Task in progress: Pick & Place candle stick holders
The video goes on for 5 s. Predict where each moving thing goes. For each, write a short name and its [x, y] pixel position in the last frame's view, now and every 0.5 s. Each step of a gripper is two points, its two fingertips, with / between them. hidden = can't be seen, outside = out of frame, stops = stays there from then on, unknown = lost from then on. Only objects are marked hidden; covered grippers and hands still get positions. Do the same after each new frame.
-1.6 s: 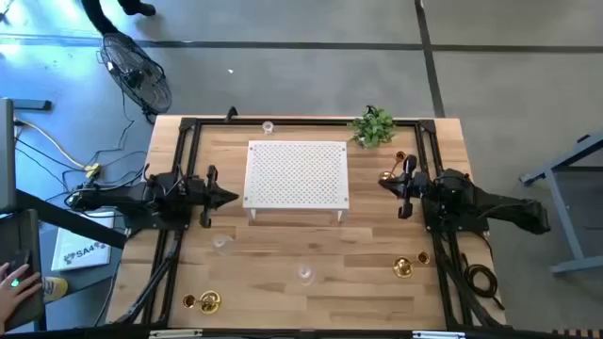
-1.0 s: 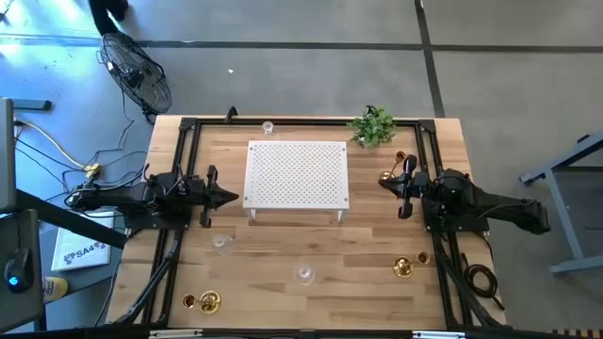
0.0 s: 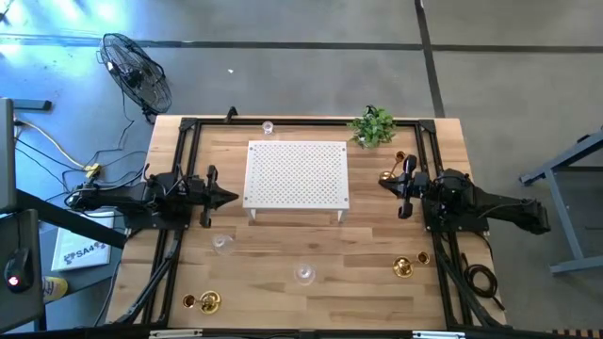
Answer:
robot's right gripper: [379, 182]/[379, 182] [379, 182]/[379, 182] [379, 182]/[379, 182] [379, 181]/[379, 181] [380, 178]/[380, 178] [379, 185]/[379, 185] [384, 194]/[382, 184] [406, 200]/[401, 179] [401, 168]/[403, 149] [411, 160]/[415, 142] [411, 162]/[417, 146]

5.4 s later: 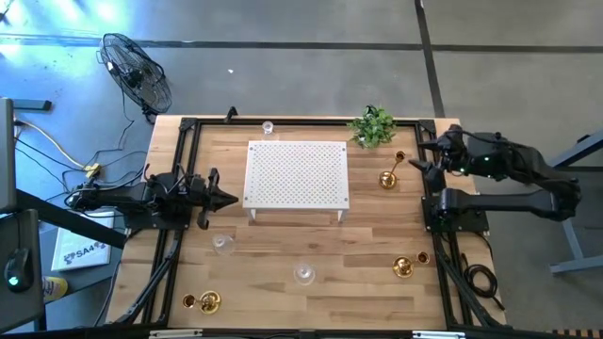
robot's right gripper: [406, 160]/[414, 145] [400, 162]/[411, 150] [397, 164]/[408, 153] stops

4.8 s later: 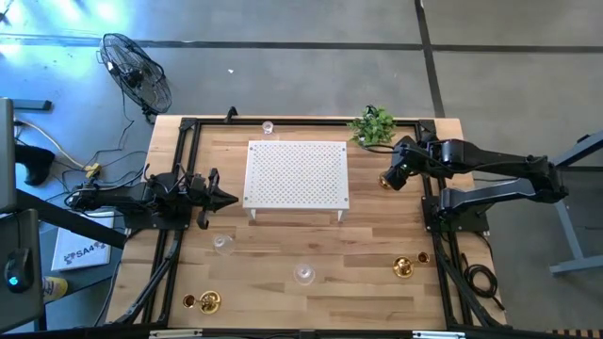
robot's right gripper: [392, 164]/[405, 153] [392, 165]/[404, 153] [393, 164]/[405, 153] [392, 165]/[405, 154] [392, 167]/[404, 155] [388, 165]/[401, 153] [388, 166]/[400, 154] [391, 165]/[399, 157] [394, 163]/[397, 159] stops

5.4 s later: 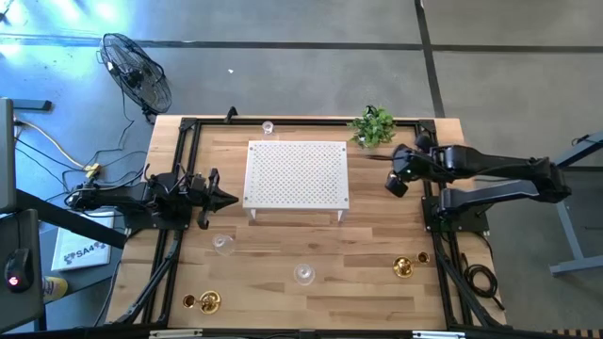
gold candlestick holder: [399, 169] [392, 167] [385, 164] [372, 159] [360, 154] [352, 146] [351, 134] [340, 137] [331, 142] stops
robot's right gripper: [392, 165]/[395, 160] [390, 163]/[393, 159] [393, 156]/[396, 150] [385, 150]/[387, 144] [363, 147]/[365, 141] [355, 133]/[357, 127] [344, 125]/[346, 122] [340, 123]/[340, 122] [342, 123]/[342, 123] [381, 125]/[381, 125] [410, 147]/[410, 147]

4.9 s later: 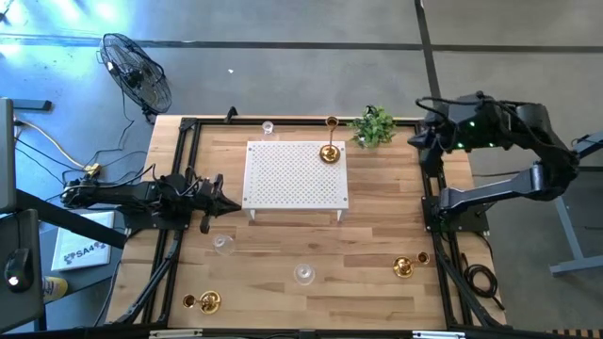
robot's left gripper: [241, 209]/[241, 209] [241, 209]/[241, 209] [241, 210]/[241, 210] [239, 215]/[239, 215] [236, 221]/[236, 221] [241, 206]/[238, 214] [239, 212]/[229, 227] [237, 205]/[229, 221] [232, 204]/[227, 220] [229, 219]/[227, 236] [212, 228]/[220, 243]
robot's right gripper: [407, 143]/[407, 143] [414, 156]/[414, 156] [406, 186]/[406, 186] [396, 205]/[396, 205] [393, 203]/[393, 203] [392, 202]/[392, 202] [390, 199]/[390, 199] [379, 209]/[379, 208] [373, 219]/[373, 219] stops

